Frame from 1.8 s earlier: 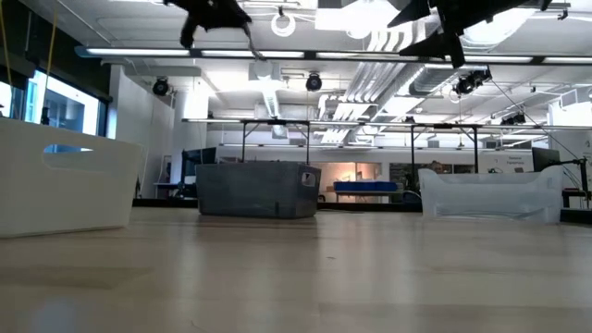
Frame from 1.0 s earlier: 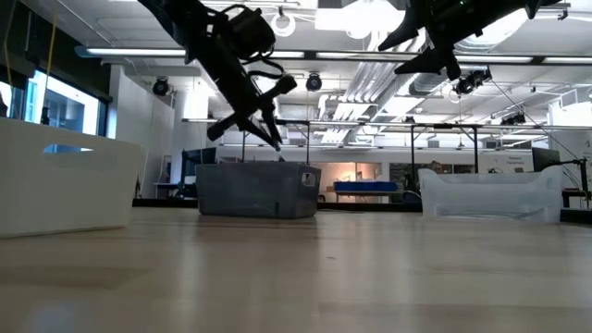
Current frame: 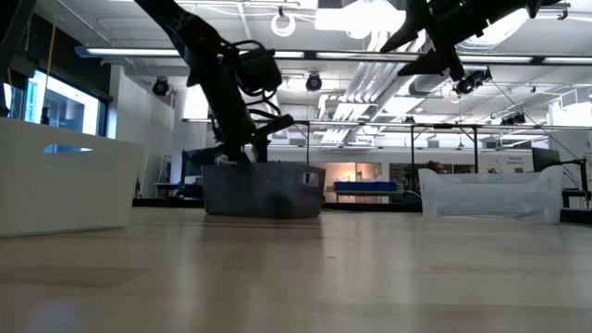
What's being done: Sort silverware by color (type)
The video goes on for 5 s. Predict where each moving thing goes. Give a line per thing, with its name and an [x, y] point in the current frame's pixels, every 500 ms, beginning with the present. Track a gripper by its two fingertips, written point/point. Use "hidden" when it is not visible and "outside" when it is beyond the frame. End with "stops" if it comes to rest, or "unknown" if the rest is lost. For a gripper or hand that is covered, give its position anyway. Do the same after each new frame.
robot's left gripper: [263, 183]/[265, 182] [246, 190]/[249, 189] [241, 194]/[244, 193] [241, 194]/[246, 193] [238, 198]/[246, 195] [240, 196]/[252, 192] [241, 190]/[254, 186] [239, 191]/[252, 187] [242, 151]/[254, 146] [228, 48]/[235, 39] [212, 29]/[217, 19]
robot's right gripper: [382, 55]/[397, 75] [373, 77]/[390, 95] [369, 80]/[387, 99] [369, 80]/[387, 99] [369, 80]/[387, 99] [369, 80]/[387, 99] [369, 80]/[387, 99] [369, 80]/[387, 99] [369, 80]/[387, 99] [366, 72]/[382, 93] [359, 57]/[373, 81]

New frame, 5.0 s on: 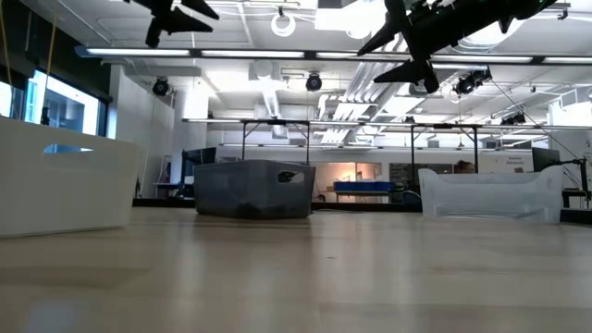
robot's left gripper: [212, 29]/[217, 19] outside outside outside outside outside [216, 1]/[216, 1] outside outside stops
robot's right gripper: [359, 57]/[373, 81] [351, 11]/[355, 43] outside/[350, 8] outside/[350, 4] outside outside outside outside outside [335, 61]/[335, 61] [325, 132]/[325, 132]

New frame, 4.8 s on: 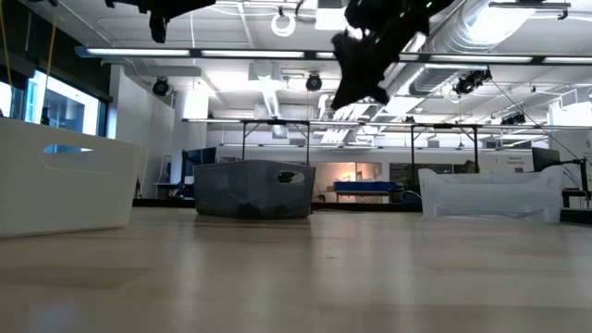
silver table knife: [339, 211] [339, 211] [339, 211] [339, 211] [339, 211] [339, 211] [337, 207] [332, 187] [336, 155] [358, 115] [364, 48]
robot's right gripper: [335, 108]/[335, 108] [320, 159]/[321, 160] [330, 186]/[327, 188] [334, 195]/[328, 194] [336, 210]/[330, 208] [336, 211]/[335, 211] [335, 212]/[335, 212] [331, 184]/[331, 184] [340, 153]/[340, 153] [361, 124]/[361, 124] [371, 42]/[371, 42]

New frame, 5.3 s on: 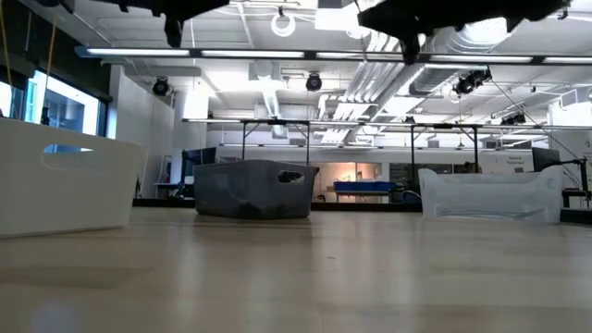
silver table knife: [361, 21] [334, 14] [332, 13] [336, 22] [378, 74] [473, 144] [480, 165] [486, 189] [488, 205] [488, 208] [486, 210]
robot's right gripper: [357, 24]/[357, 24] [329, 10]/[329, 10] [329, 4]/[329, 4] [329, 3]/[329, 3] [377, 80]/[377, 80] [490, 152]/[490, 152] [486, 167]/[486, 167] [496, 194]/[496, 194] [490, 206]/[490, 206] [494, 210]/[494, 210] [491, 211]/[494, 211]

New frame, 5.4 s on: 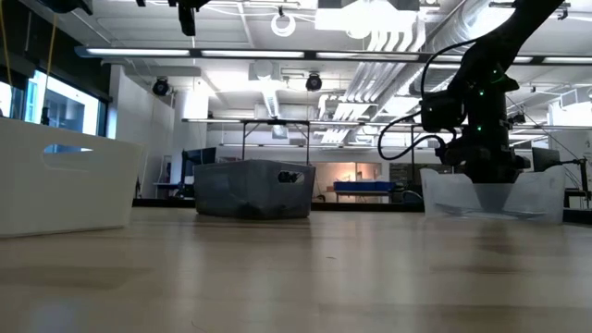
robot's left gripper: outside outside outside outside outside outside [242, 0]/[242, 0] [242, 2]/[242, 2] [241, 4]/[241, 4] [213, 3]/[213, 3] outside
robot's right gripper: [488, 211]/[496, 211] [484, 198]/[493, 199] [428, 105]/[434, 112] [400, 10]/[401, 24] outside outside outside outside outside outside [348, 5]/[348, 5]

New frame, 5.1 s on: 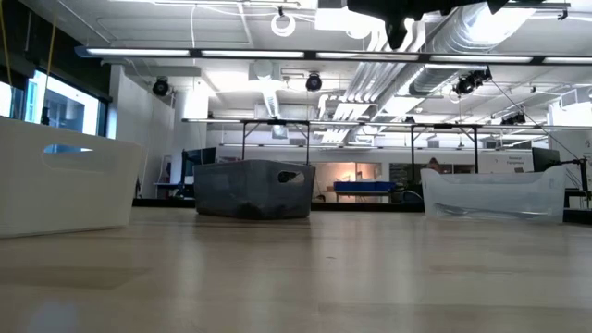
robot's right gripper: [349, 7]/[349, 7] [350, 13]/[350, 13] [353, 22]/[353, 22] [355, 30]/[355, 30] [355, 31]/[355, 31] [354, 32]/[354, 32] [356, 36]/[356, 36] [357, 39]/[357, 39] stops

